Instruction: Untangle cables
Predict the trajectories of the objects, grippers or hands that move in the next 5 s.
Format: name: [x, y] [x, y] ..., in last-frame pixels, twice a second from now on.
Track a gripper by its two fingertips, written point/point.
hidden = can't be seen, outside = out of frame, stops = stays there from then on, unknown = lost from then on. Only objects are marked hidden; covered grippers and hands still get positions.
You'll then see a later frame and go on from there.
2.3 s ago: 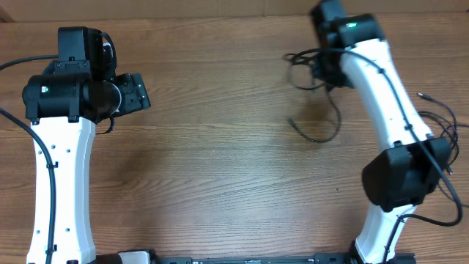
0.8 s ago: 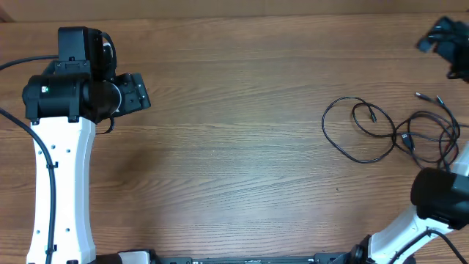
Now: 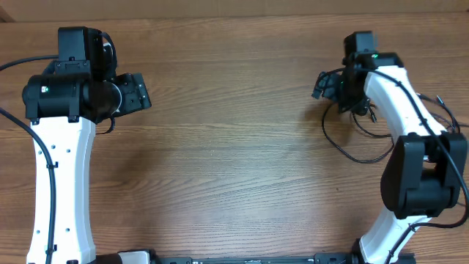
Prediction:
black looped cable: [384, 131] [384, 131] [384, 131] [386, 131] [394, 131] [402, 129] [410, 127] stops
robot's left gripper: [114, 106]/[146, 95] [113, 106]/[147, 95] [142, 103]/[178, 104] [146, 104]/[182, 107] [147, 104]/[182, 107] [147, 103]/[182, 107] [145, 94]/[184, 98] [124, 122]/[167, 117] [114, 148]/[159, 141] [99, 182]/[147, 176] [101, 205]/[148, 197]
robot's right gripper: [317, 95]/[348, 107] [318, 99]/[343, 114] [318, 96]/[342, 112] [330, 106]/[331, 107] [370, 103]/[370, 103] outside [398, 71]/[426, 95] [341, 90]/[377, 100] [343, 97]/[384, 107] [361, 127]/[405, 137] [363, 142]/[407, 151]

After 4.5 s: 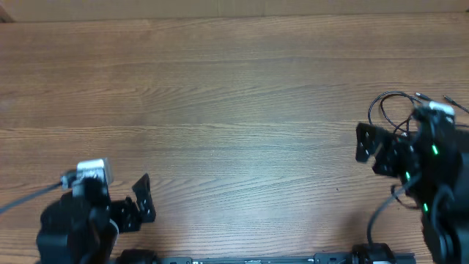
robot's left gripper: [99, 182]/[147, 176] [101, 205]/[148, 197] [101, 205]/[148, 197] [101, 205]/[148, 197] [101, 205]/[148, 197] [101, 205]/[148, 197] [101, 205]/[148, 197] [101, 205]/[148, 197] [100, 180]/[145, 173] [121, 155]/[161, 153] [130, 154]/[169, 155]
robot's right gripper: [361, 127]/[405, 137] [363, 142]/[407, 151] [366, 137]/[411, 146] [366, 128]/[409, 129] [355, 139]/[396, 136] [339, 146]/[378, 144] stops

